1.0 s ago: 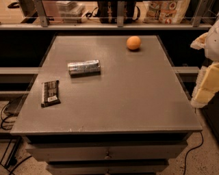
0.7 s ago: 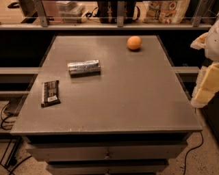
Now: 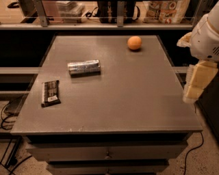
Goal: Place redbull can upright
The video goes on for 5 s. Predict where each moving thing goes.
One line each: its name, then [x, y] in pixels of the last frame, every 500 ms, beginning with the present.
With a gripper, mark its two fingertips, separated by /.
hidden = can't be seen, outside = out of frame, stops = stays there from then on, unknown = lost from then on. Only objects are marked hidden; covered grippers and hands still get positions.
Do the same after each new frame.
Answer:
silver Red Bull can: [84, 67] [84, 67] [84, 67] [84, 67] [84, 67] [84, 67] [84, 67] [84, 67] [84, 67] [83, 67] [79, 62]
robot gripper: [188, 101]/[179, 44] [170, 97]/[154, 44] [147, 89]/[126, 40] [126, 82]/[103, 36] [115, 79]/[91, 37] [104, 77]/[79, 38] [98, 77]/[75, 41] [95, 79]/[74, 46] [93, 81]/[76, 51] [91, 77]/[81, 59] [86, 69]/[80, 56]

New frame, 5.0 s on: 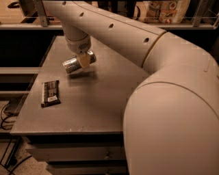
silver Red Bull can: [79, 62] [77, 55] [74, 48] [74, 44] [75, 43] [77, 44] [82, 49] [88, 54] [93, 60] [96, 63] [98, 64]
robot gripper: [86, 69]/[80, 56] [83, 62]/[77, 49] [80, 56]/[74, 41] [78, 54]/[73, 39] [78, 54]/[74, 38] [78, 55]/[76, 39] [82, 59]/[81, 44] [87, 65]/[87, 49] [91, 70]/[93, 55] [93, 73]/[96, 59] [95, 80]/[98, 57]

